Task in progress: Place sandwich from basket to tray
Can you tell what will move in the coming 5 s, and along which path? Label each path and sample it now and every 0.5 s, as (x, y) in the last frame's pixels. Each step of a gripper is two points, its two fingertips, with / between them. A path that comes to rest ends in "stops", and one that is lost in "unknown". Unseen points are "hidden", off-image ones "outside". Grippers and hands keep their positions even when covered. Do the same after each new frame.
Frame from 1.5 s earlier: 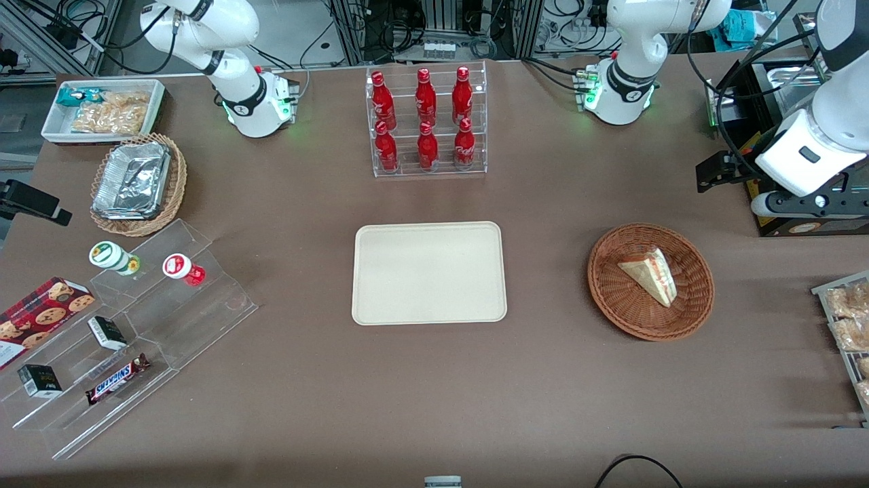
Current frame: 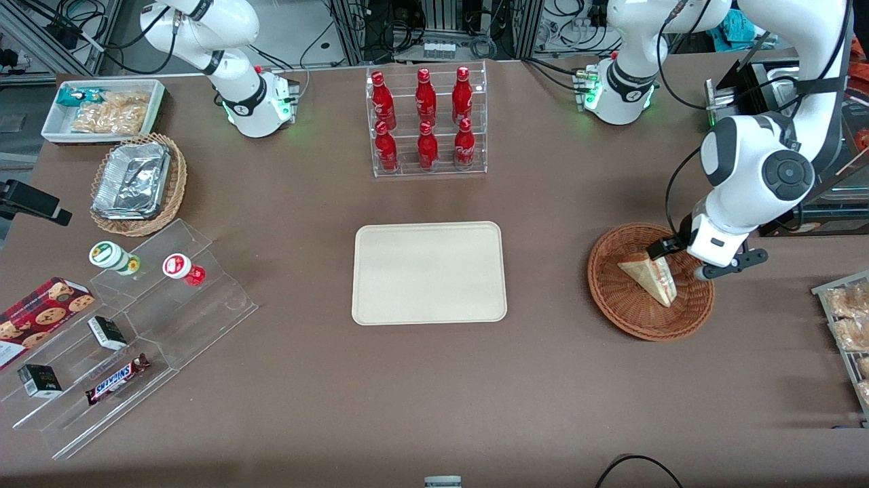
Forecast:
wrapped triangular sandwich: (650, 275) (650, 275) (650, 276) (654, 276) (610, 277) (533, 282) (470, 280) (433, 279) stops
gripper: (654, 257)/(690, 244) (652, 277)/(672, 249) (644, 278)/(658, 250) (649, 268)/(653, 260) (620, 261)/(625, 258) (533, 266)/(539, 265) (458, 262)/(464, 261) (430, 265)/(435, 263) (427, 266)/(434, 264) (411, 270)/(444, 260) (459, 268)/(496, 251)

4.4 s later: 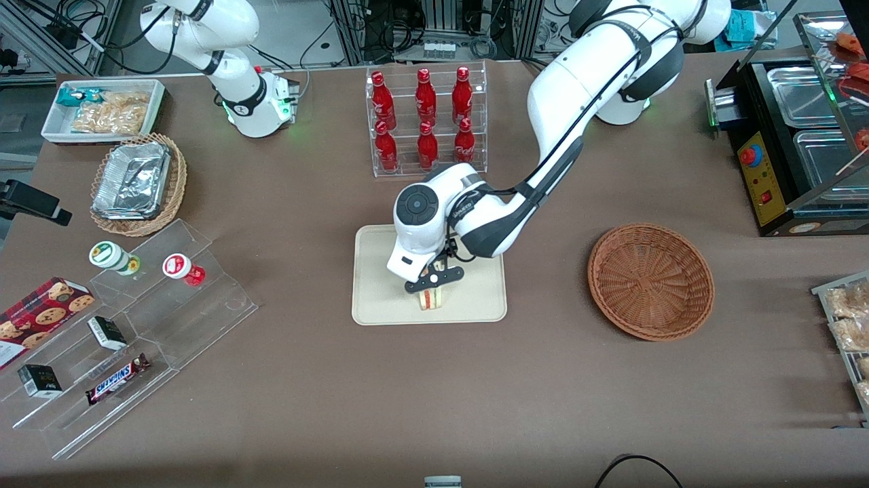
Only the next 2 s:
gripper: (414, 270)/(441, 262) (445, 263)/(482, 246) (519, 266)/(559, 249) (585, 235)/(630, 224) (674, 193)/(725, 192)

